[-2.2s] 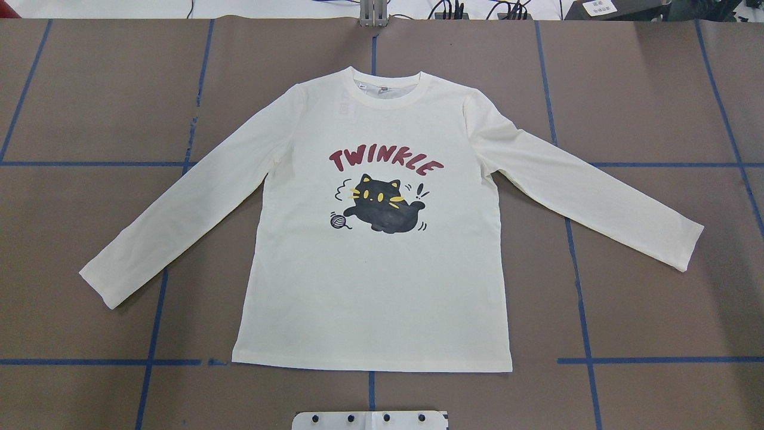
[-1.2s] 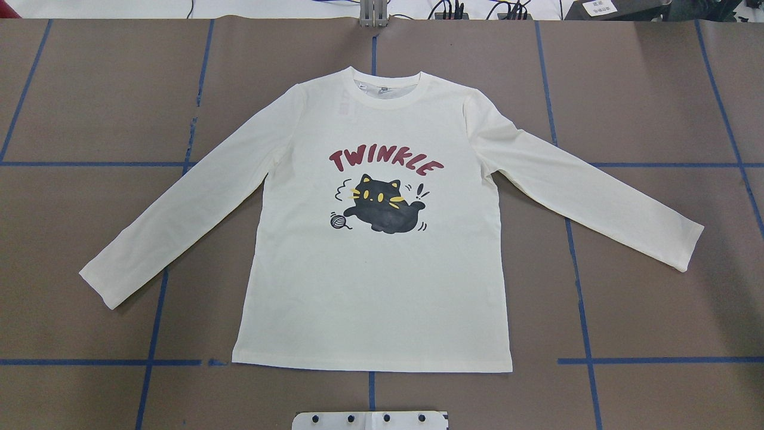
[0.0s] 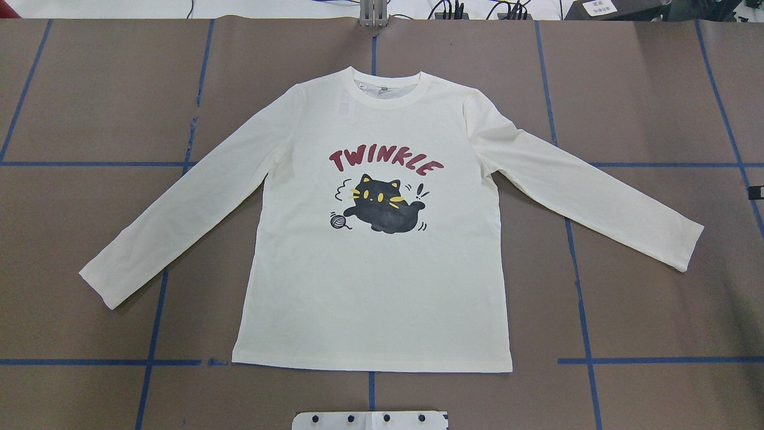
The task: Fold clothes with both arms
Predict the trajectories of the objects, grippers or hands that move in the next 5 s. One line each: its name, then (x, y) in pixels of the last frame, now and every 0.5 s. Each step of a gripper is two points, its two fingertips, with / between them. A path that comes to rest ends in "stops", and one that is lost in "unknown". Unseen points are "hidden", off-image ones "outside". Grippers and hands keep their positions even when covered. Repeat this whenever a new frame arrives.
white long-sleeve shirt: (380, 222) (380, 222) (380, 222) (380, 222) (379, 222) (378, 221) (377, 220) (371, 219) (360, 219) (353, 221) (352, 223)
robot's right gripper: (751, 193)/outside (697, 208)/(724, 208) (686, 217)/(711, 216) (686, 223)/(710, 222) (688, 225)/(703, 224) (692, 225)/(692, 225) (673, 208)/(673, 208) (612, 156)/(612, 156) (499, 69)/(500, 69) (369, 48)/(369, 48) (305, 91)/(305, 91)

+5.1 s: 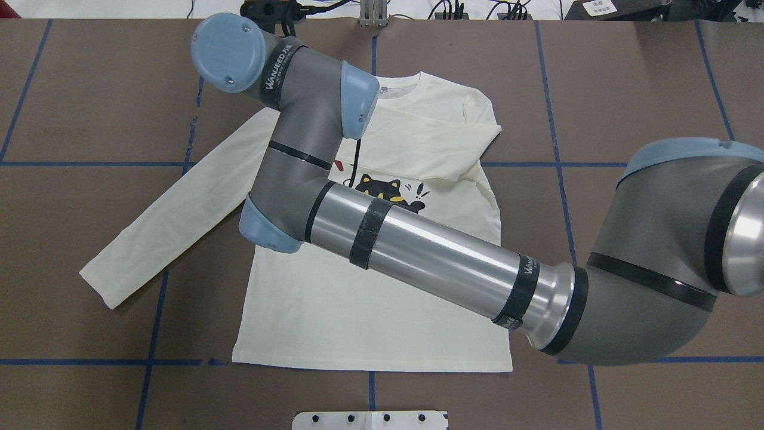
robot's left gripper: outside outside outside outside outside (38, 206)/(72, 228) (85, 269)/(122, 289) (90, 291)/(124, 309) (92, 293)/(122, 309) (97, 295)/(119, 307) (100, 296)/(118, 306)
robot's right gripper: (300, 91)/(300, 91) (279, 97)/(281, 97) (253, 85)/(287, 86) (287, 45)/(340, 46) (417, 38)/(468, 31) (563, 60)/(609, 45) (689, 103)/(734, 86) (711, 116)/(757, 98) stops

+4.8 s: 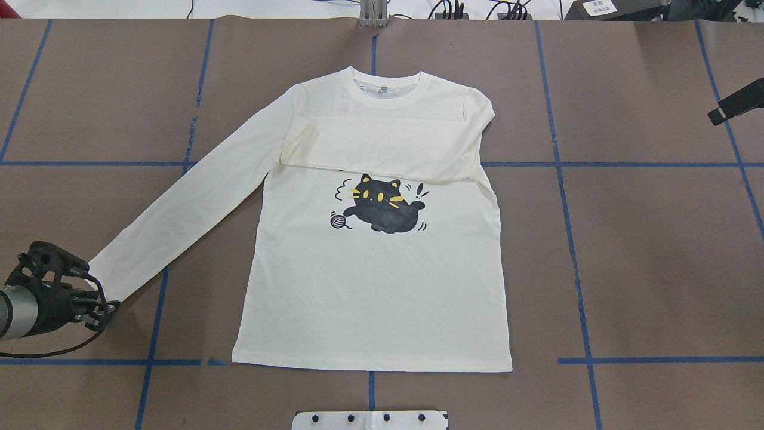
white long-sleeve shirt: (352, 225) (352, 225) (352, 225) (352, 225) (352, 225) (352, 225) (352, 225) (356, 222) (362, 220) (369, 220) (374, 222)
robot's left gripper: (98, 295)/(119, 306) (107, 300)/(112, 302) (112, 297)/(113, 297) (98, 290)/(124, 304) (95, 288)/(127, 305) (100, 290)/(125, 303) (112, 293)/(119, 297) (118, 246)/(119, 246) (158, 152)/(159, 153) (244, 90)/(245, 90) (341, 45)/(342, 46)

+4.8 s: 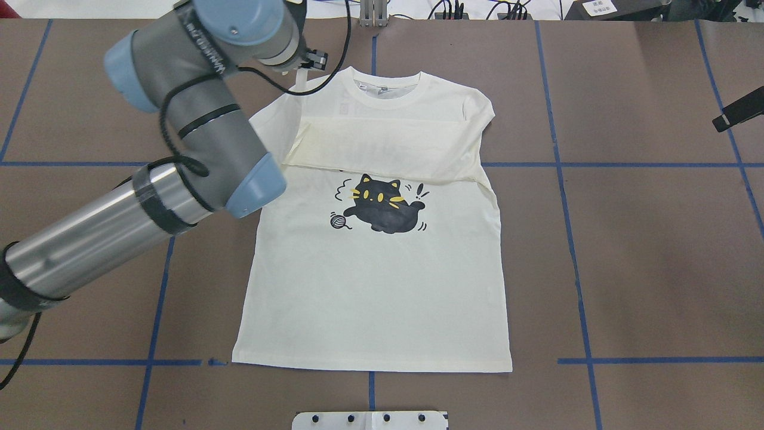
robot's left gripper: (299, 60)/(300, 60) (388, 65)/(389, 66) (443, 133)/(444, 134) (471, 152)/(472, 152) (465, 140)/(499, 150) (400, 123)/(443, 137) (302, 141)/(342, 160) (210, 196)/(253, 210) (228, 288)/(261, 287) (220, 327)/(250, 325) (226, 347)/(251, 345)
robot's right gripper: (719, 126)/outside (720, 128)/outside (723, 130)/outside (723, 131)/outside (721, 129)/outside (675, 120)/(723, 107) (593, 141)/(645, 136) (536, 216)/(585, 224) (504, 294)/(550, 313) (497, 308)/(544, 327) (497, 308)/(543, 327)

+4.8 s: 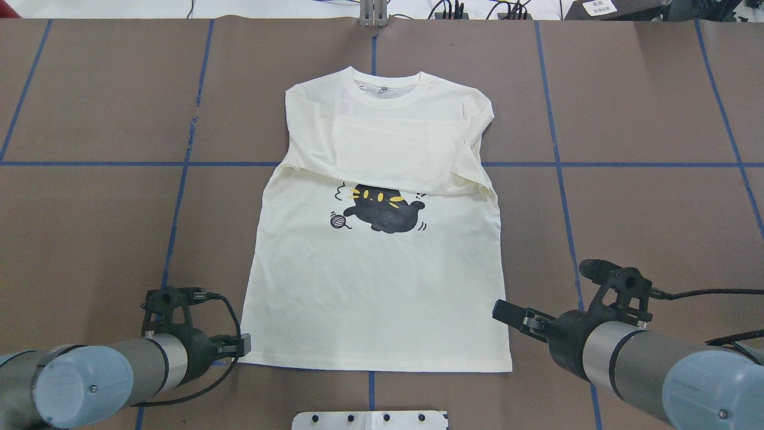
robot's left gripper: (222, 339)/(250, 338) (227, 350)/(252, 348) (230, 353)/(252, 351) (235, 355)/(253, 353) (244, 354)/(245, 354) (247, 352)/(248, 352) (250, 341)/(250, 341) (248, 336)/(249, 336) stops
robot's right gripper: (497, 308)/(544, 327) (497, 308)/(544, 327) (497, 308)/(544, 327) (497, 308)/(544, 327) (497, 309)/(544, 327) (503, 322)/(547, 343) (508, 341)/(545, 361) (501, 349)/(533, 367) (492, 356)/(521, 371) (497, 362)/(507, 367) (503, 361)/(504, 362)

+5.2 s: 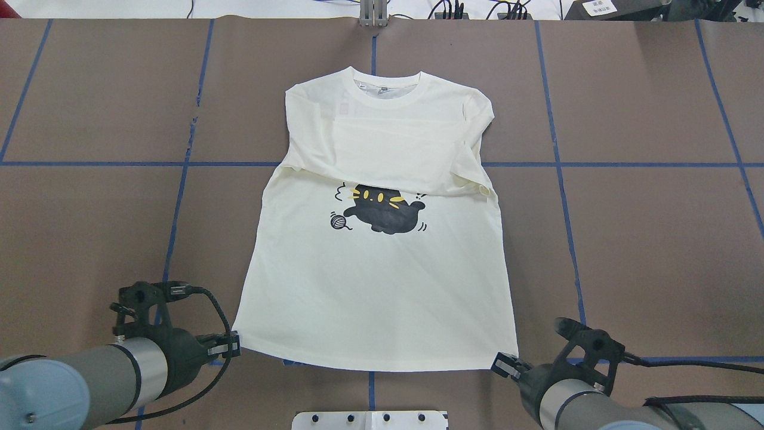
white long-sleeve shirt: (380, 226) (377, 224) (375, 221) (374, 218) (374, 212) stops
robot's left gripper: (236, 336)/(237, 336) (180, 380)/(181, 380) (180, 327)/(181, 327) (199, 197)/(200, 197) (229, 131)/(230, 131) (248, 121)/(249, 121) (254, 127)/(255, 127) (246, 133)/(272, 135) (226, 196)/(269, 199) (228, 247)/(256, 247) (238, 267)/(263, 267)
robot's right gripper: (510, 362)/(512, 363) (549, 374)/(551, 375) (553, 317)/(554, 318) (543, 220)/(544, 220) (499, 159)/(500, 159) (500, 137)/(501, 137) (494, 137)/(495, 137) (478, 132)/(499, 138) (467, 125)/(511, 137) stops

